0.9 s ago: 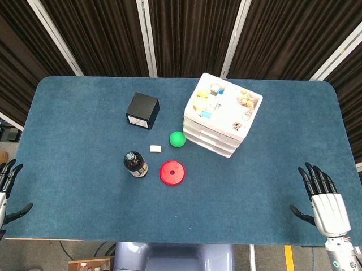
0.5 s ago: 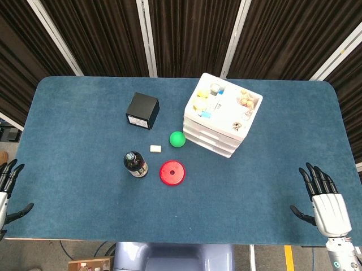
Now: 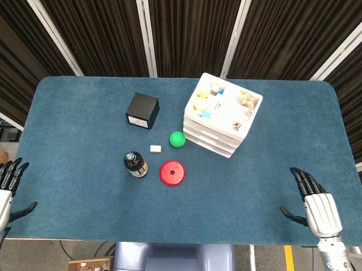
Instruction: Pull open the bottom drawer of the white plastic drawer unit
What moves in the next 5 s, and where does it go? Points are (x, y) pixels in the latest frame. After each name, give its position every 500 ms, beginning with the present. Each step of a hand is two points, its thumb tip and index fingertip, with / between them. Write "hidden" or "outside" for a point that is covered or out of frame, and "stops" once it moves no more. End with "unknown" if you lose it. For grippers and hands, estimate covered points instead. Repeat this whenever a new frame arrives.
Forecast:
translucent plastic drawer: (217, 126) (217, 126) (217, 126) (217, 126) (217, 126) (217, 126) (217, 126) (217, 126) (216, 124) (212, 127) (209, 130)
left robot hand: (37, 202)/(29, 163) (35, 202)/(24, 163) (32, 203)/(18, 163) (32, 201)/(19, 161) (33, 200)/(20, 160) stops
right robot hand: (281, 207)/(291, 168) (250, 200)/(249, 171) (218, 189)/(217, 165) (204, 172)/(204, 151) (200, 161)/(201, 143) (196, 157)/(199, 140) (199, 153)/(201, 137) (201, 151)/(204, 137) (197, 147)/(199, 133) (192, 153)/(193, 139) (188, 163)/(191, 147)

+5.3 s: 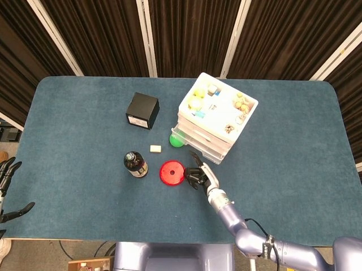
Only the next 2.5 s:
translucent plastic drawer: (208, 132) (208, 132) (208, 132) (206, 135) (200, 143) (199, 147)
right robot hand: (186, 169)/(190, 152) (200, 173)/(202, 150) (211, 168)/(209, 149) (213, 165)/(208, 155) (210, 172)/(204, 165) (206, 181)/(207, 158)

